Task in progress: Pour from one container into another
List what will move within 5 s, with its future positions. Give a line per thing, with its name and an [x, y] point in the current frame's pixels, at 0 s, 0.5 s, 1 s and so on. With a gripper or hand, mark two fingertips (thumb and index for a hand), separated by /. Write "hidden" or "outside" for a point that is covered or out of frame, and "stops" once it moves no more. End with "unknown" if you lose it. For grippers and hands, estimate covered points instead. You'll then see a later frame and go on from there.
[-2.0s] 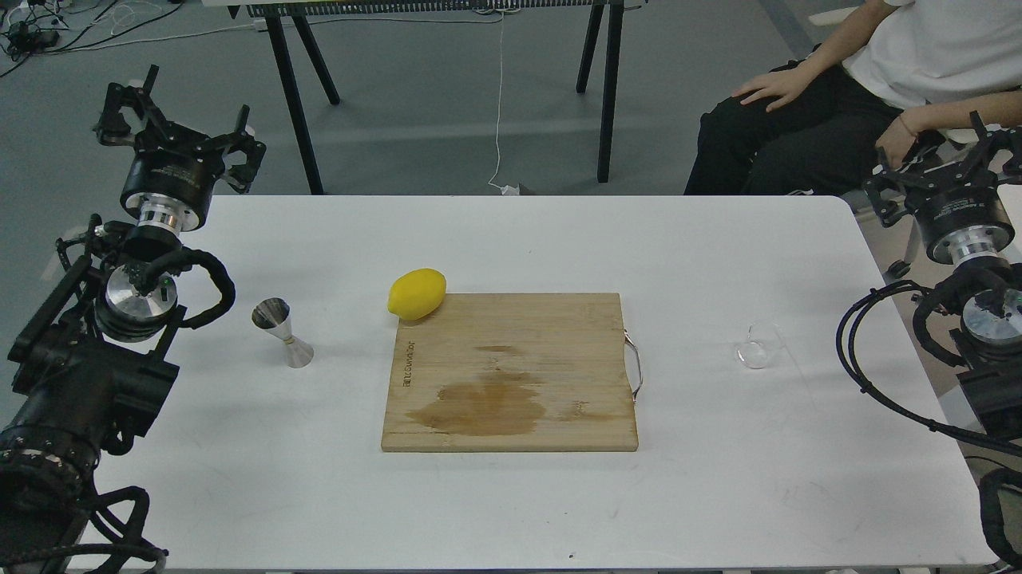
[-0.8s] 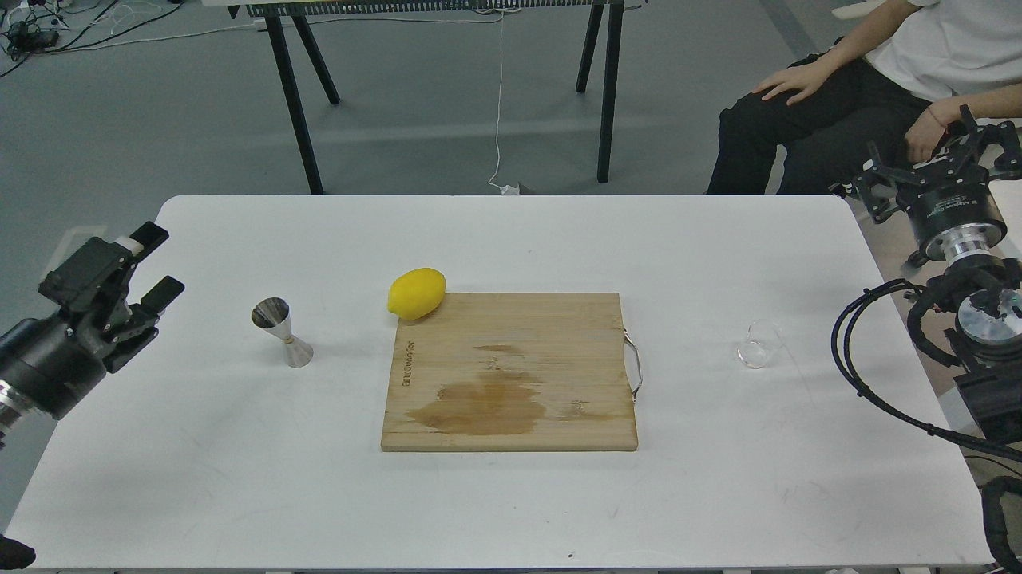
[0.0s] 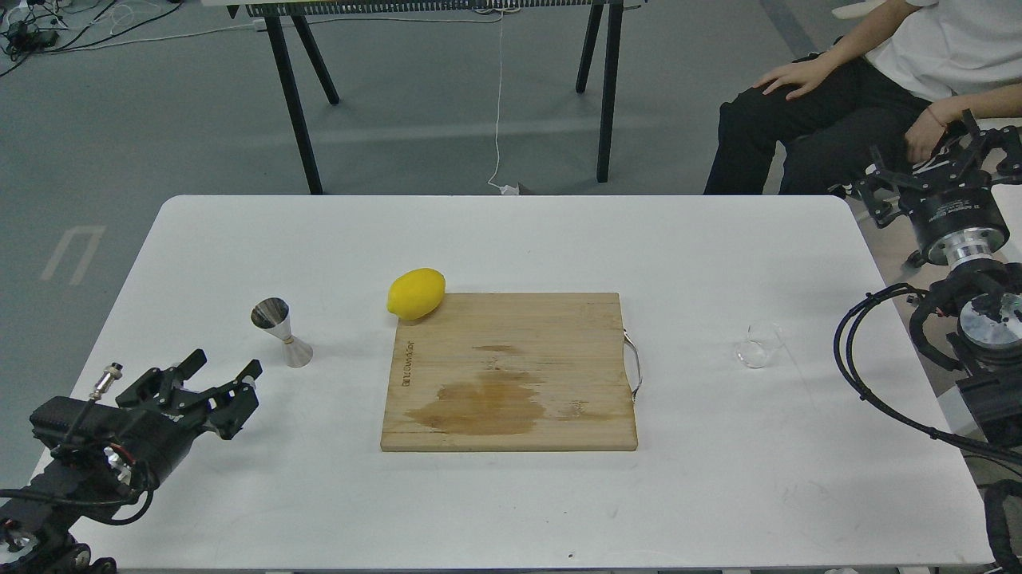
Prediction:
steel jigger: [283, 332] [283, 332] [283, 332] [283, 324] [262, 259] [440, 250] [540, 289] [540, 315] [534, 326] [532, 338] [532, 338]
human hand on the right: [905, 147]/[912, 163] [904, 147]/[910, 163] [899, 149]/[905, 165] [895, 150]/[901, 166] [899, 148]/[907, 164] outside outside outside outside outside [920, 71]/[911, 86]
robot's left gripper: [250, 363]/[199, 353] [284, 348]/[235, 340] [302, 332]/[266, 325] [296, 326]/[292, 325] [275, 237]/[271, 235] [466, 201]/[464, 198] [543, 293]/[541, 290] [542, 317]/[537, 311] [534, 332]/[526, 321] [538, 339]/[522, 320] [547, 359]/[512, 316]
robot's right gripper: [961, 120]/[876, 151] [958, 122]/[874, 152] [966, 119]/[881, 150] [969, 118]/[884, 149] [987, 112]/[899, 143] outside/[934, 158] outside/[937, 168] stops

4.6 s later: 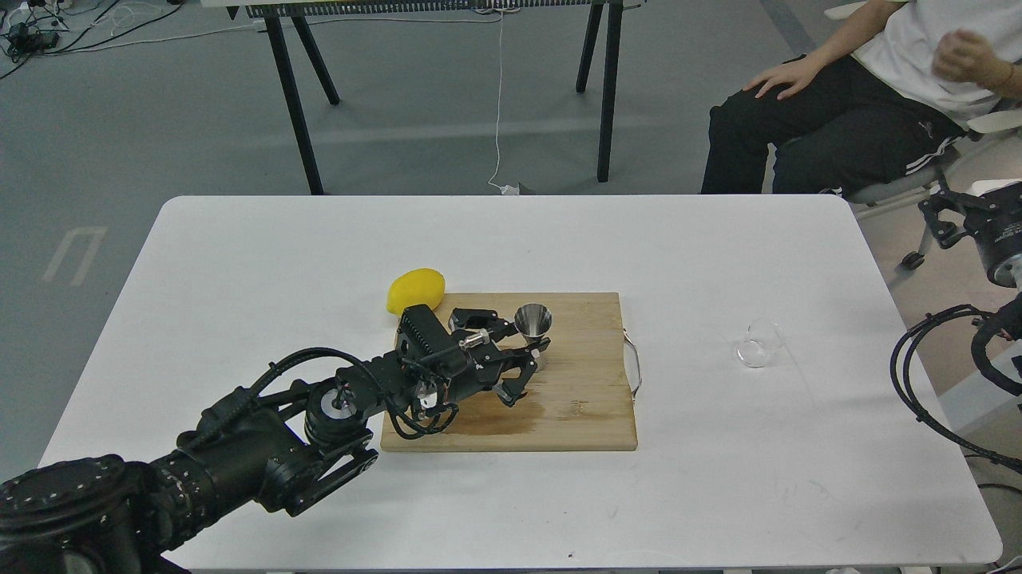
human hand on the right: [949, 38]/[936, 56] [908, 85]/[901, 98] [875, 123]/[874, 132] outside outside outside outside outside outside outside outside
robot's left gripper: [540, 342]/[520, 317] [547, 365]/[512, 321] [449, 355]/[414, 311] [322, 269]/[269, 244] [156, 49]/[183, 108] outside/[151, 55] outside/[179, 62] [76, 6]/[165, 69] [58, 8]/[149, 71] [54, 16]/[145, 78] [48, 17]/[139, 79]
robot's right gripper: outside/[942, 171] outside/[943, 170] outside/[945, 170] outside/[993, 158] outside/[969, 202] outside/[980, 261] outside/[947, 368] [929, 394]/[854, 410] [813, 346]/[749, 360] [801, 360]/[740, 367] [796, 356]/[737, 361]

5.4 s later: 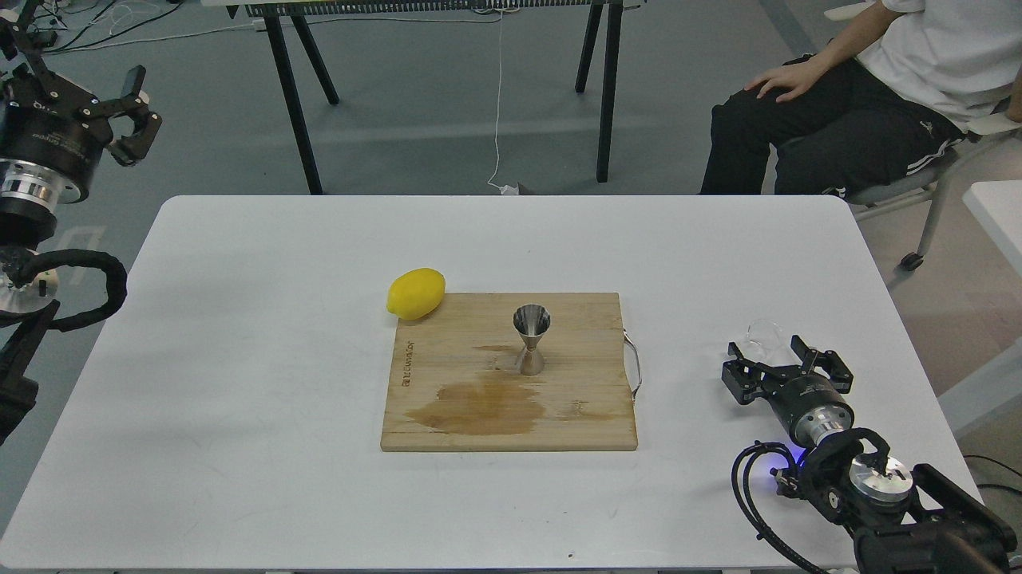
small clear glass beaker: [759, 346] [754, 343] [738, 311] [643, 259] [568, 256] [543, 274] [537, 283] [533, 287] [533, 286] [529, 280] [524, 278]
robot's left gripper: [51, 22]/[141, 84] [49, 22]/[139, 84] [42, 20]/[133, 83] [36, 16]/[129, 78] [28, 17]/[122, 79] [14, 15]/[109, 78] [14, 15]/[109, 78] [6, 14]/[102, 77] [10, 14]/[106, 77] [8, 14]/[104, 77] outside/[98, 71]
robot's right gripper: [787, 341]/[733, 346] [753, 333]/[729, 336] [732, 297]/[712, 302] [632, 243]/[615, 260] [558, 238]/[550, 260] [531, 258]/[531, 279] [532, 261]/[536, 280] [527, 262]/[533, 278] [521, 268]/[529, 282] [516, 267]/[526, 278] [502, 273]/[516, 278]

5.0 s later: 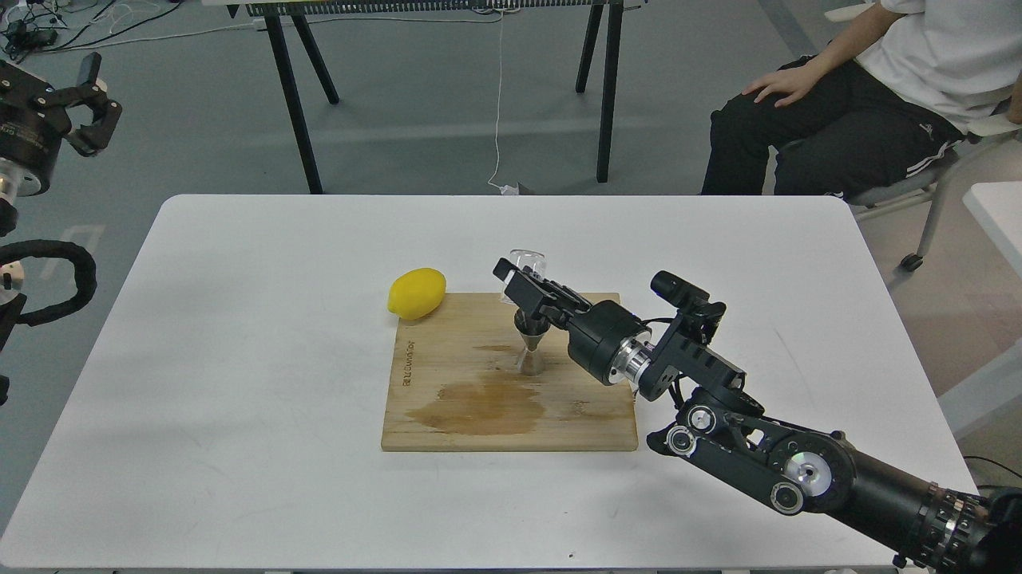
small clear glass beaker: [524, 277] [595, 235] [694, 223] [740, 275] [750, 314] [758, 330] [760, 336] [756, 335] [762, 337] stops
robot's left gripper: outside/[97, 71] outside/[99, 72] outside/[97, 73] [3, 16]/[100, 78] [8, 24]/[104, 85] stops
robot's right gripper: [505, 271]/[518, 276] [591, 209]/[595, 227] [691, 202]/[678, 222] [738, 263]/[718, 272] [749, 305]/[729, 310] [760, 321]/[733, 328] [766, 327]/[733, 335] [764, 326]/[727, 335] [759, 326]/[736, 332] [783, 333]/[736, 344] [782, 328]/[740, 338]

